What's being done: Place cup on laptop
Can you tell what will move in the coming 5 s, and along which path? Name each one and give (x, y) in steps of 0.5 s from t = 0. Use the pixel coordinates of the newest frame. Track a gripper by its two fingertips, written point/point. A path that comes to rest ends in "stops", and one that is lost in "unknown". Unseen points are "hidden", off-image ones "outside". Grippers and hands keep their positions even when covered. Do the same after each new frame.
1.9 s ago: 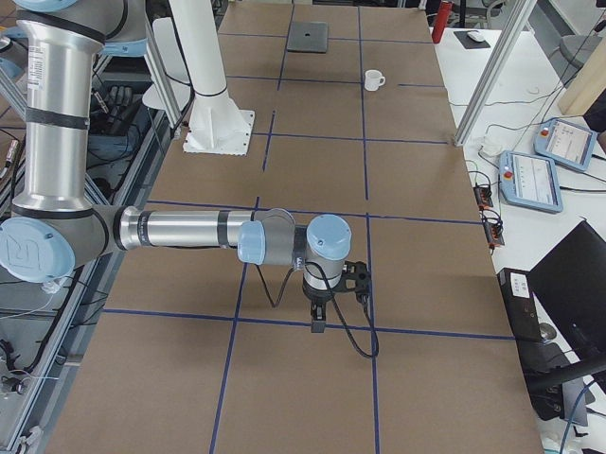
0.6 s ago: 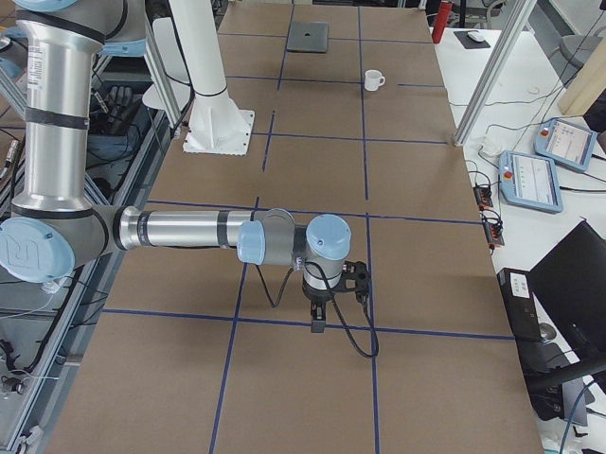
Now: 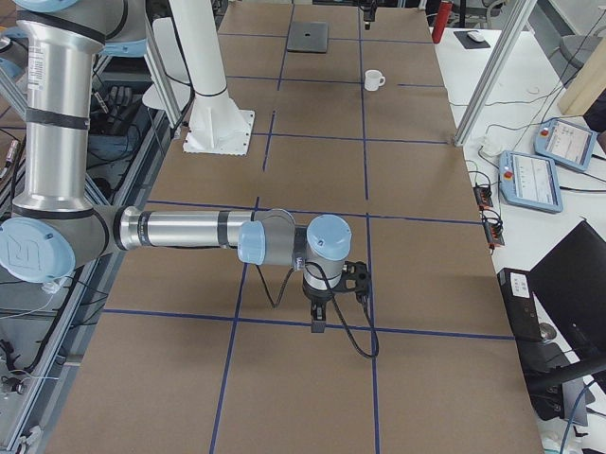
white cup: (374, 80) (374, 80) (374, 80) (374, 80) (373, 80) (367, 75) (348, 56) (329, 37) (314, 22) stops
right gripper: (367, 29)/(367, 26) (374, 50)/(374, 46) (380, 71)/(380, 67) (383, 82)/(383, 79) (382, 85)/(382, 82) (376, 81)/(376, 79) (357, 62)/(357, 60) (338, 43)/(338, 41) (322, 28)/(322, 26) stops

